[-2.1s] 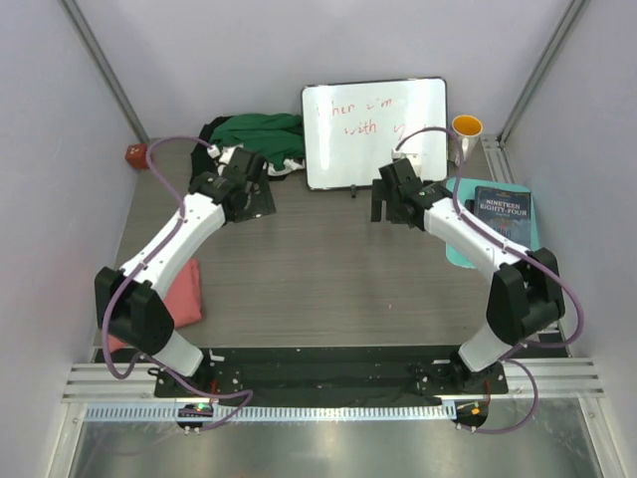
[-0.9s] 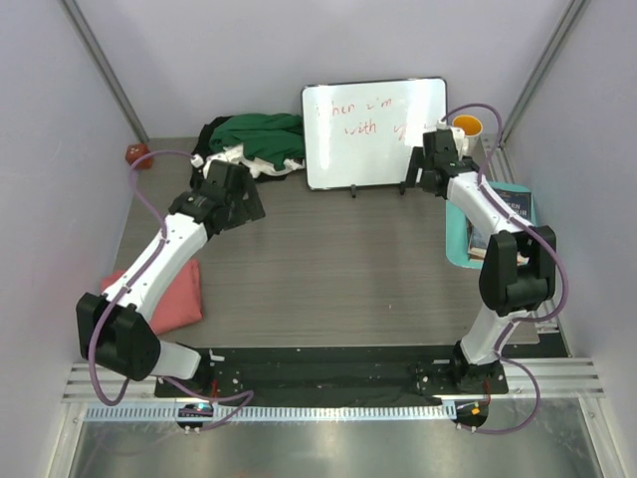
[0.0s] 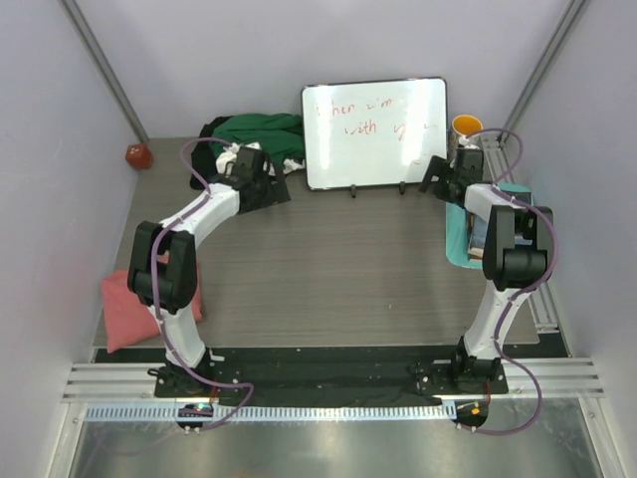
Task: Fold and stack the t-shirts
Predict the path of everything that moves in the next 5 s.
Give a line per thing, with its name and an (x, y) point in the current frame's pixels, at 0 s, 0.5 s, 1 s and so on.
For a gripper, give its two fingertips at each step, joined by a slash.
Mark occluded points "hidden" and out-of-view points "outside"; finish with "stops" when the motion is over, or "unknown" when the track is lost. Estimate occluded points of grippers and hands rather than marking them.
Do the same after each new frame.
robot's left gripper: (256, 206)/(286, 197) (270, 189)/(298, 180) (266, 202)/(295, 193) (266, 208)/(295, 200) (273, 195)/(302, 188) (282, 192)/(309, 185) (292, 180)/(318, 175) (301, 180)/(324, 175) (322, 179)/(326, 177) (330, 182)/(331, 182) (323, 191)/(325, 191)
robot's right gripper: (422, 187)/(449, 197) (426, 182)/(453, 191) (441, 187)/(471, 200) (480, 199)/(508, 220) (439, 189)/(465, 205) (429, 170)/(454, 182) (424, 176)/(448, 186) (422, 177)/(446, 188) (418, 179)/(441, 189) (409, 186)/(433, 195) (417, 171)/(442, 180)

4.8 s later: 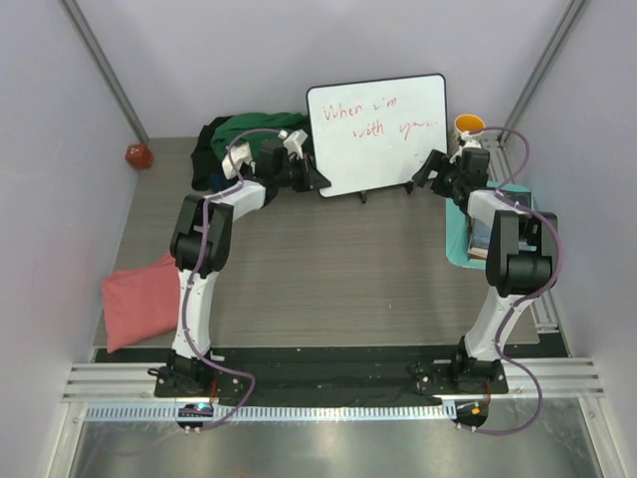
white mug with orange interior: (467, 137) (466, 137) (466, 137) (466, 137) (466, 137) (466, 137) (466, 137) (467, 138) (471, 141) (479, 151) (486, 159)
robot's right gripper: (414, 178)/(438, 187) (420, 167)/(446, 176) (430, 155)/(459, 165) (439, 165)/(468, 174) (446, 157)/(475, 166) (455, 158)/(479, 165) (455, 161)/(478, 168) (456, 158)/(471, 162) (461, 165)/(466, 167) (465, 170)/(470, 172) (469, 178)/(474, 180)

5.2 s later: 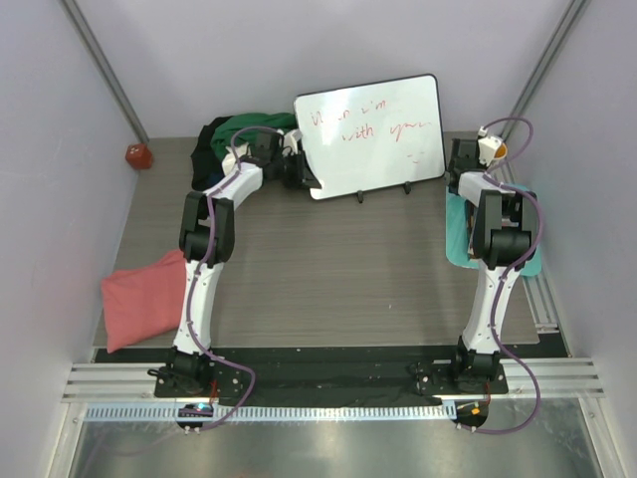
whiteboard with red writing: (371, 136) (371, 136) (371, 136) (371, 136) (375, 135) (383, 134) (391, 134) (395, 134) stops
robot's left gripper: (316, 188)/(319, 186) (316, 188)/(319, 186) (316, 188)/(319, 186) (316, 187)/(319, 186) (320, 184)/(323, 183) (332, 184)/(336, 183) (336, 183)/(340, 182) (341, 183)/(345, 182) (329, 185)/(343, 178) (308, 187)/(325, 179) (290, 190)/(304, 184)
robot's right gripper: (471, 181)/(476, 184) (471, 183)/(476, 186) (462, 185)/(481, 196) (464, 182)/(484, 193) (484, 152)/(505, 166) (470, 153)/(493, 167) (463, 152)/(487, 166) (452, 169)/(476, 181) (436, 182)/(459, 193) (394, 208)/(414, 214) (366, 216)/(382, 218)

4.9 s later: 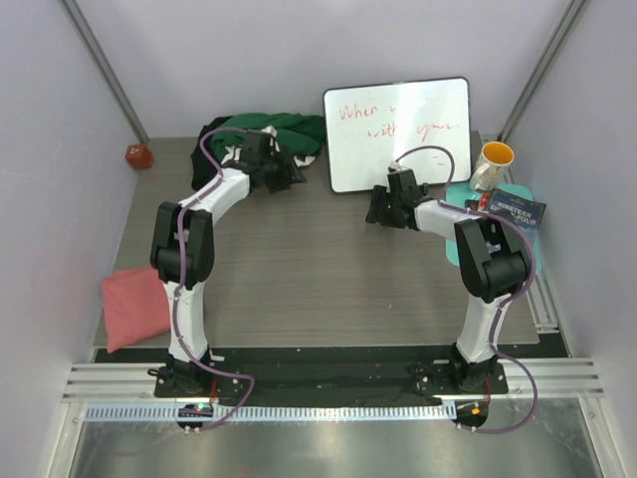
robot's left gripper: (293, 186)/(306, 180) (285, 193)/(299, 188) (281, 194)/(295, 189) (277, 199)/(295, 192) (264, 202)/(284, 193) (241, 217)/(263, 207) (233, 231)/(255, 220) (233, 240)/(255, 230) (231, 248)/(253, 237) (231, 252)/(253, 242) (235, 255)/(257, 245)
robot's right gripper: (368, 219)/(385, 222) (360, 203)/(365, 204) (359, 189)/(360, 189) (351, 186)/(363, 188) (355, 202)/(370, 204) (333, 229)/(350, 229) (339, 249)/(356, 248) (328, 257)/(345, 255) (275, 177)/(299, 169) (273, 185)/(295, 176) (269, 170)/(292, 161)

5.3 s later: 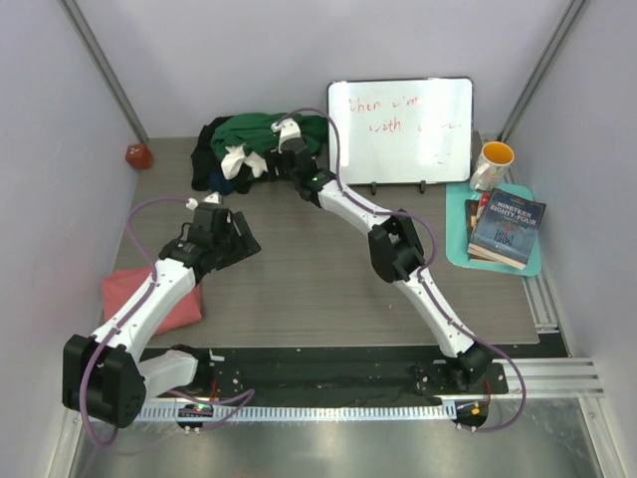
green t-shirt: (268, 138) (268, 140) (268, 142) (268, 152) (268, 178) (267, 203) (279, 235) (302, 257) (322, 254) (331, 255) (341, 256)
white t-shirt with dark print: (261, 161) (260, 163) (258, 167) (262, 175) (273, 193) (284, 211) (285, 217) (281, 214) (281, 214) stops
robot's left gripper: (237, 256)/(258, 246) (238, 257)/(260, 247) (241, 257)/(261, 247) (227, 259)/(247, 248) (219, 258)/(239, 247) (219, 257)/(239, 245) (219, 252)/(239, 240) (224, 253)/(245, 242) (236, 235)/(257, 223) (241, 224)/(261, 213) (240, 225)/(260, 214)
robot's right gripper: (271, 166)/(293, 159) (294, 179)/(295, 179) (275, 168)/(275, 168) (237, 165)/(237, 165) (238, 128)/(238, 128) (237, 142)/(238, 141) (308, 144)/(309, 143) (348, 200)/(349, 199) (427, 197)/(427, 197) (430, 194)/(431, 194) (446, 185)/(446, 185)

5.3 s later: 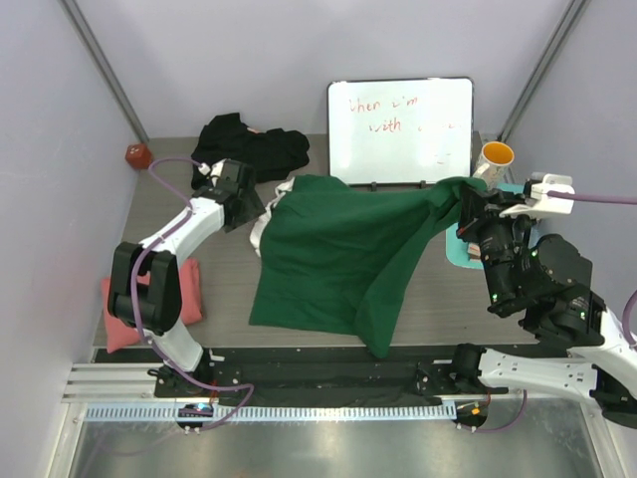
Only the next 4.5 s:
green t-shirt: (346, 257) (350, 259) (354, 262) (358, 264) (357, 266) (357, 270) (356, 273) stops
white t-shirt with dark print: (287, 217) (290, 220) (294, 224) (297, 227) (284, 223) (249, 191) (231, 173) (236, 182) stops
robot's left gripper: (238, 224)/(258, 213) (246, 223)/(266, 212) (251, 227)/(272, 216) (271, 247)/(291, 239) (280, 237)/(280, 237) (220, 131)/(221, 131) (195, 119)/(196, 119) (218, 182)/(228, 172) (208, 170)/(226, 154) (289, 265)/(311, 261)
robot's right gripper: (464, 184)/(465, 184) (485, 182)/(486, 182) (470, 190)/(470, 190) (465, 191)/(466, 192) (461, 193)/(462, 193) (460, 201)/(461, 201) (450, 205)/(451, 205) (409, 225)/(410, 225) (411, 232)/(426, 232) (399, 240)/(424, 239)

